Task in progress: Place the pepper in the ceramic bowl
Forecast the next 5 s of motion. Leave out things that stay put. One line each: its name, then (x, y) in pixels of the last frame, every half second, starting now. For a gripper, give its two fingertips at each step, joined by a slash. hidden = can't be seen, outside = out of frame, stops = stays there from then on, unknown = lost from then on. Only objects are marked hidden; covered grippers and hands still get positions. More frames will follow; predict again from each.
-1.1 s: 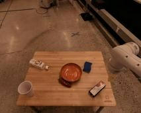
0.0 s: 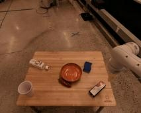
robot's right gripper: (108, 80)/(105, 67) (108, 80)/(105, 67) (101, 84)/(98, 72) (89, 86)/(87, 74) (83, 89)/(83, 78) (81, 92)/(81, 80) (77, 92)/(78, 80) (71, 92)/(72, 80) (67, 92)/(67, 80) (64, 90)/(65, 78) (63, 87)/(63, 81)

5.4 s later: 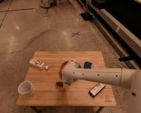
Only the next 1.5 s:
dark red pepper: (63, 84) (65, 78) (67, 67) (72, 64)
robot's right gripper: (64, 83)/(65, 82) (67, 76)/(67, 75) (69, 67)/(68, 65) (73, 68)/(73, 59)

